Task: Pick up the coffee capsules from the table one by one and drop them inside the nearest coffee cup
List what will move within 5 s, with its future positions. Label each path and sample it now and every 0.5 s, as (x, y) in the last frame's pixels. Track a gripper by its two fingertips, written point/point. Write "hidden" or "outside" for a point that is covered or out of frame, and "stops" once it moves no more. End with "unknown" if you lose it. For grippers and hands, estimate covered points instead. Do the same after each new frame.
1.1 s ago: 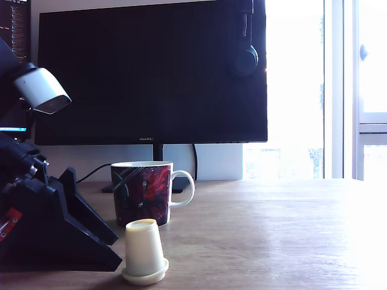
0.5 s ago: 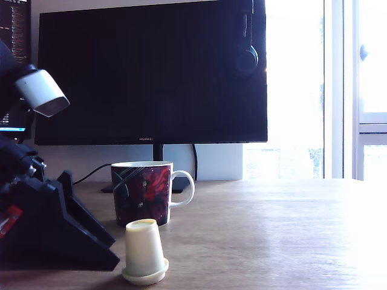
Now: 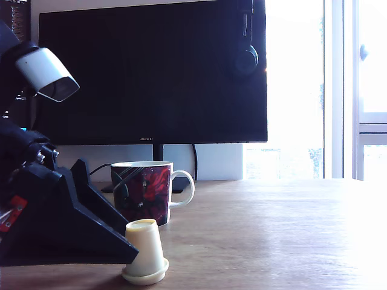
cream coffee capsule: (145, 253) (145, 253) (145, 253) (146, 254) (163, 217) (192, 155) (163, 135) (145, 144) hidden hidden hidden
gripper: (130, 237)/(134, 260) (136, 234)/(139, 254) (155, 241)/(161, 258) (155, 250)/(158, 258) (159, 244)/(162, 251) (195, 162)/(202, 161) (163, 119)/(172, 116) (143, 148)/(154, 145) (139, 155)/(149, 153) (139, 156)/(149, 153) (131, 160)/(154, 156)

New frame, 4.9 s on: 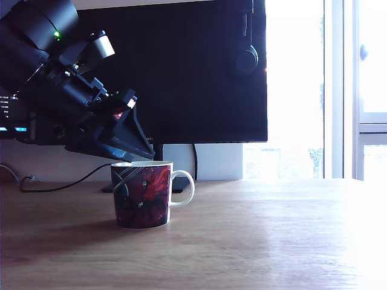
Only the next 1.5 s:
gripper: (133, 160)/(153, 156) (127, 161)/(147, 157) (100, 134)/(104, 132) (48, 110)/(48, 110)

